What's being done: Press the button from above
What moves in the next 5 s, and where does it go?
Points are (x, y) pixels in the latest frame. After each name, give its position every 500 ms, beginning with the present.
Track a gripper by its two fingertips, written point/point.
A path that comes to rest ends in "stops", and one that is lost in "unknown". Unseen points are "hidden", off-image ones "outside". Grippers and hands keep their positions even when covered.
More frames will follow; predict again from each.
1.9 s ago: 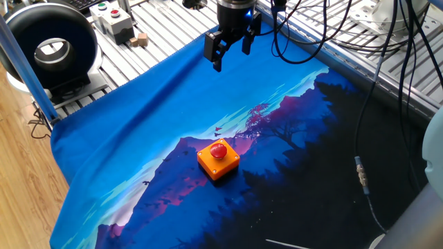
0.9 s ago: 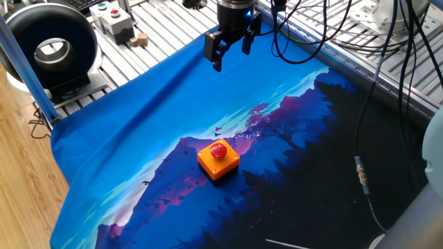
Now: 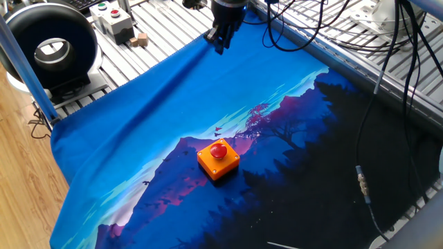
gripper: (221, 50)/(221, 49) (219, 47)/(219, 47) (218, 50)/(218, 49) (220, 56)/(220, 56) (217, 60)/(218, 60) (220, 62)/(220, 62) (221, 61)/(221, 60) (223, 67)/(224, 67) (218, 85)/(218, 85) (207, 95)/(208, 95) (205, 94)/(205, 94)

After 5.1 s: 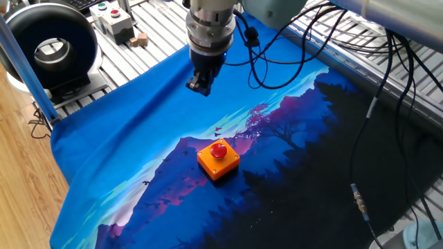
gripper: (204, 94)/(205, 94) (210, 108)/(211, 107) (215, 132)/(216, 132) (220, 146)/(220, 146) (219, 147)/(219, 147) (219, 148)/(219, 148) (219, 150)/(219, 149) (218, 150)/(218, 150) (219, 149)/(219, 149) (221, 147)/(221, 146) (222, 142)/(222, 142)

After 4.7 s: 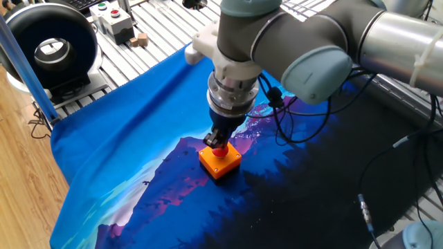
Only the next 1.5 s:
gripper: (221, 146)/(221, 146) (223, 138)/(223, 137) (222, 113)/(222, 112) (226, 95)/(226, 94)

